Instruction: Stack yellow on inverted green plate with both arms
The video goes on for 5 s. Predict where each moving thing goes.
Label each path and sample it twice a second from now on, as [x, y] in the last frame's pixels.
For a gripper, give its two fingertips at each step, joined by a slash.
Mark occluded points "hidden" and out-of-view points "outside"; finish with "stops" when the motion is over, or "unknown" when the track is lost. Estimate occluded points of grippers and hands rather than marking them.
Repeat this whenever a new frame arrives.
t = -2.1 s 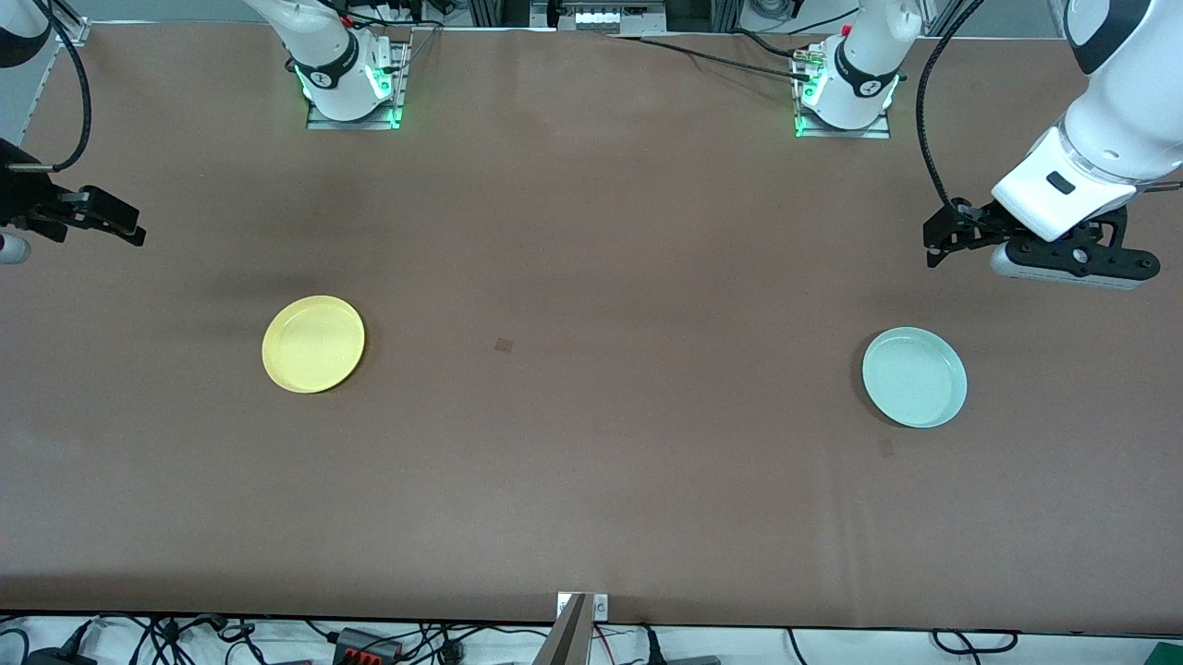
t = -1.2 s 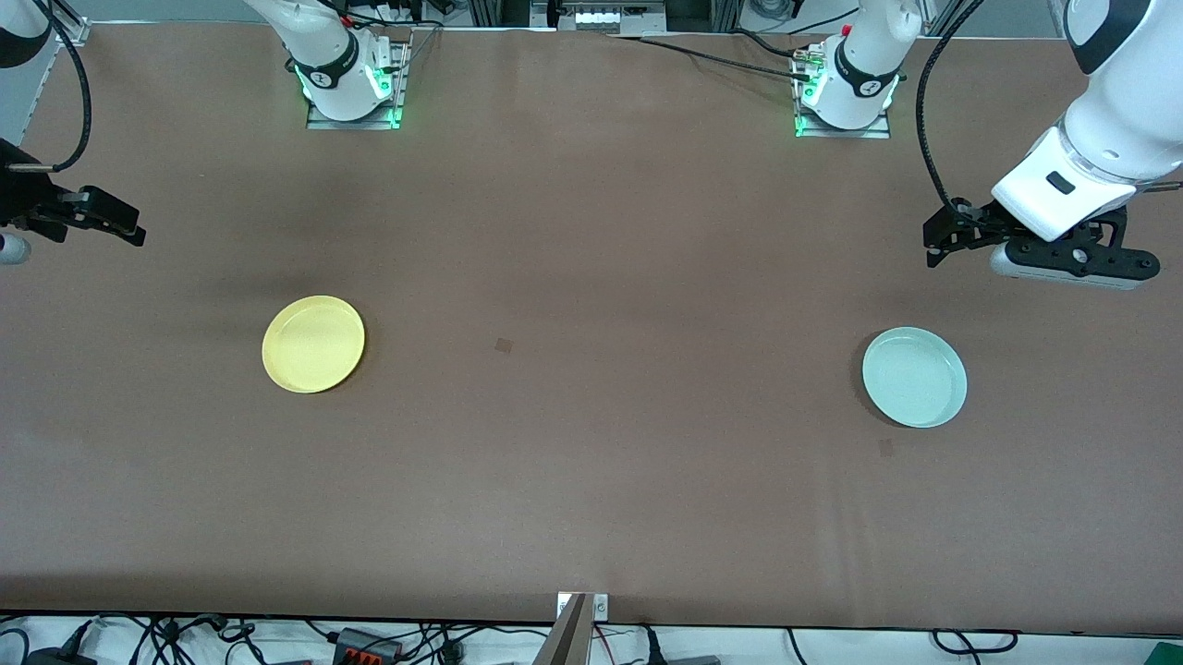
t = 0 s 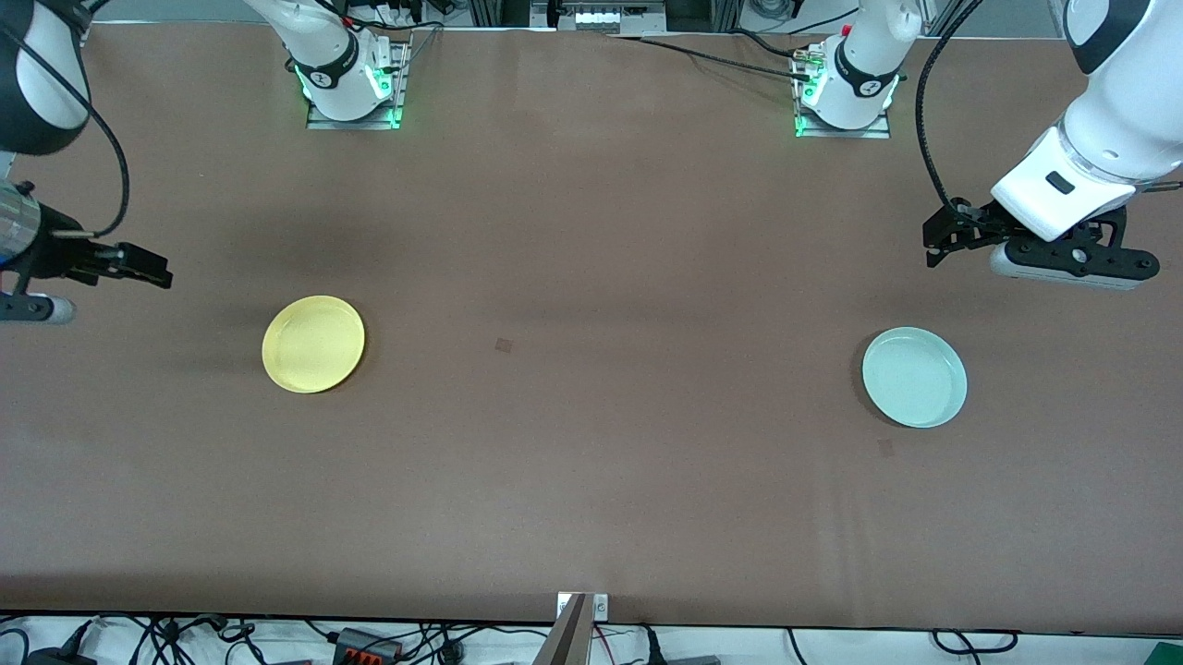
pale green plate: [915, 377] [915, 377] [915, 377] [915, 377] [915, 377] [915, 377] [915, 377] [913, 377] [910, 378] [908, 379] [874, 376]
robot's left gripper: [932, 260]/[1009, 270] [931, 260]/[1007, 270] [928, 257]/[1004, 267] [925, 283]/[994, 289] [938, 354]/[999, 354] [940, 389]/[992, 395] [948, 388]/[994, 397] [944, 385]/[967, 393] [945, 387]/[963, 394] [952, 394]/[954, 394] [951, 416]/[952, 417]
robot's right gripper: [98, 279]/[166, 282] [141, 303]/[202, 306] [165, 310]/[223, 312] [194, 315]/[249, 317] [218, 316]/[268, 319] [243, 329]/[288, 333] [250, 328]/[274, 330] [254, 328]/[278, 330] [267, 331]/[269, 331] [257, 336]/[258, 336] [269, 335]/[270, 335]

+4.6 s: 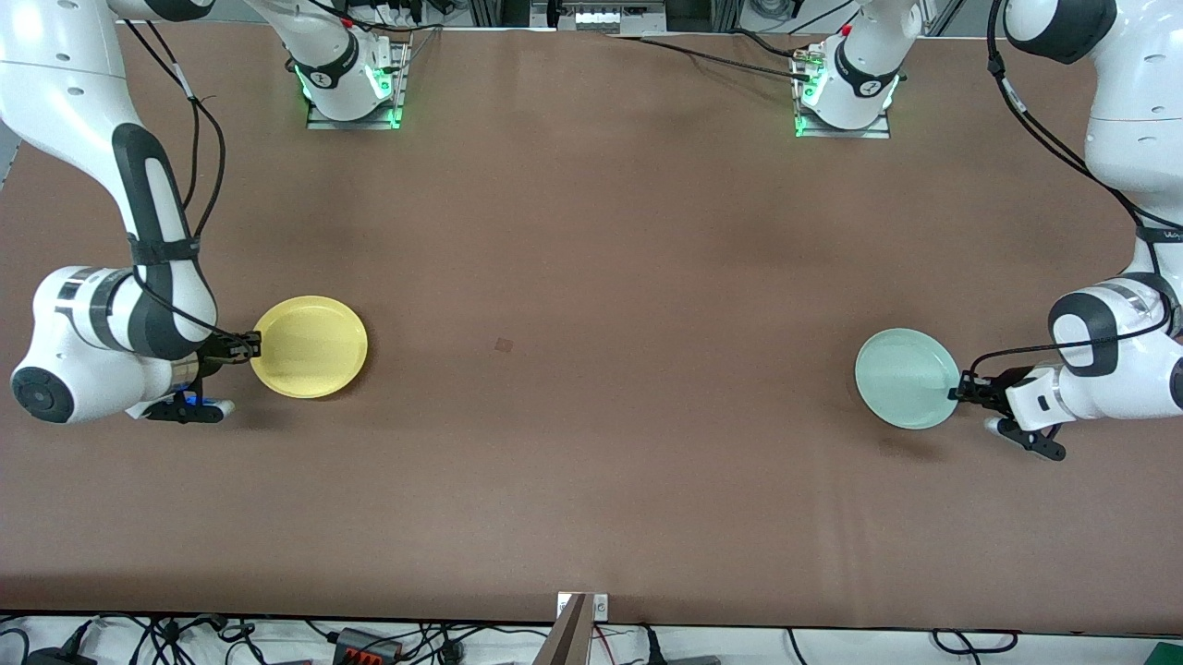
yellow plate: [309, 347] [317, 347] [326, 346] [333, 345] [333, 345] [331, 345] [331, 345] [384, 343] [451, 340] [531, 349] [613, 360]
pale green plate: [908, 379] [868, 375] [828, 372] [785, 369] [730, 369] [711, 359] [688, 370] stops
robot's left gripper: [953, 396]/[954, 396] [949, 416]/[950, 417] [881, 394]/[882, 395] [821, 377]/[822, 377] [751, 354]/[752, 354] [720, 330]/[721, 329] [631, 320]/[659, 309] [607, 346]/[656, 326] [742, 358]/[804, 346] [861, 333]/[930, 330] [908, 255]/[980, 262]
robot's right gripper: [254, 336]/[255, 336] [270, 335]/[272, 335] [278, 336]/[279, 336] [278, 336]/[280, 336] [278, 336]/[279, 336] [278, 336]/[279, 336] [277, 336]/[279, 336] [275, 338]/[276, 338] [371, 337]/[372, 337] [493, 336]/[494, 337] [596, 335]/[598, 335]

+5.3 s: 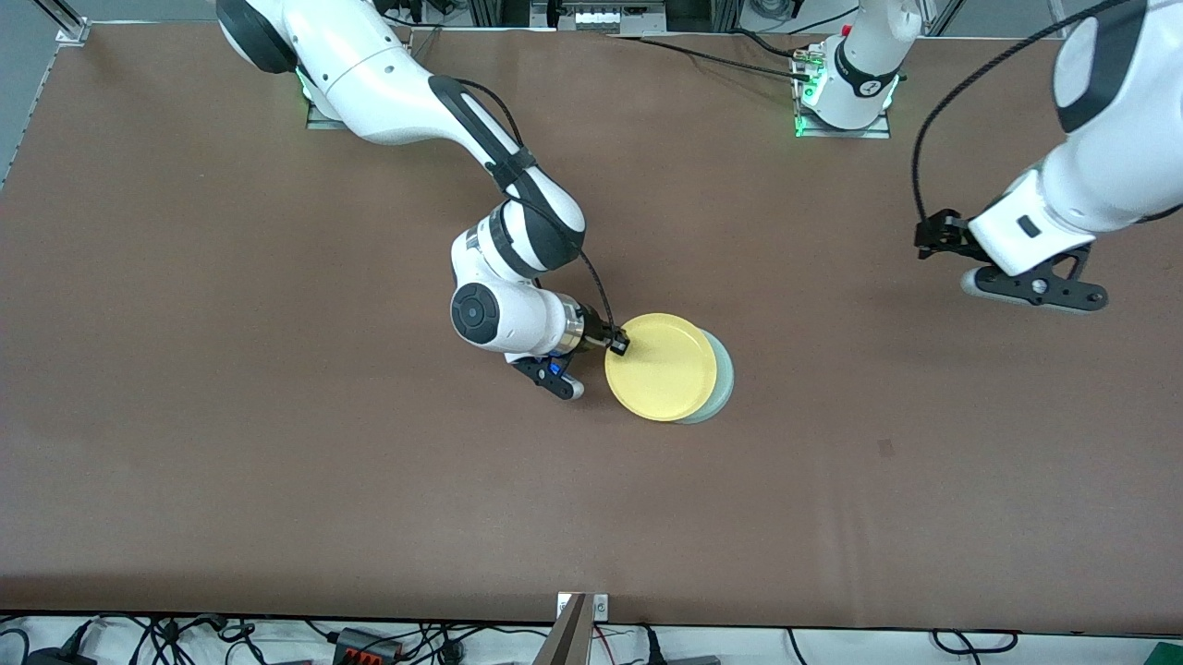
yellow plate: [660, 366] [680, 371] [688, 357] stops
robot's left gripper: [926, 252]/[996, 265] [969, 241]/[1044, 254] [964, 223]/[1039, 238] [966, 238]/[1042, 252] stops
robot's right gripper: [619, 335]/[621, 336] [645, 333]/[646, 334] [650, 321]/[651, 322] [643, 320]/[651, 327] [580, 324]/[621, 345] [465, 348]/[520, 357] [356, 368]/[418, 373] [228, 382]/[293, 392] [71, 348]/[144, 353] [35, 314]/[112, 315] [59, 281]/[131, 283]

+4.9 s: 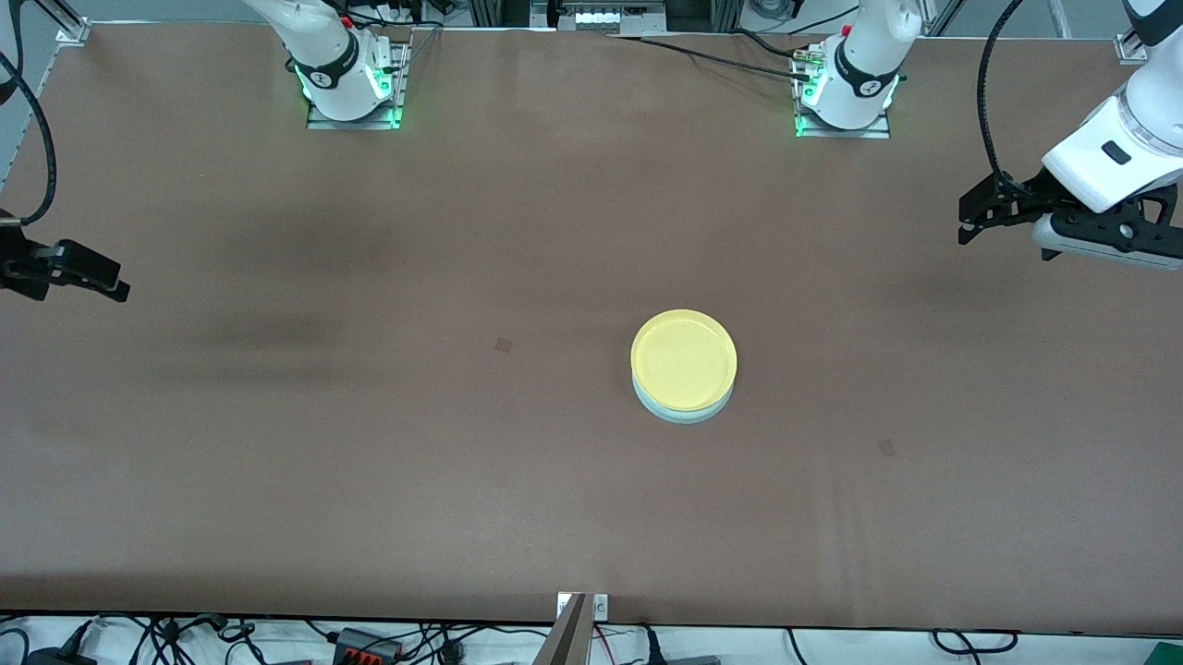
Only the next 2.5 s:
robot's right gripper: [48, 293]/[123, 295] [73, 265]/[144, 267] [78, 247]/[150, 250] [88, 249]/[161, 250] [75, 249]/[149, 252] [74, 249]/[148, 252]

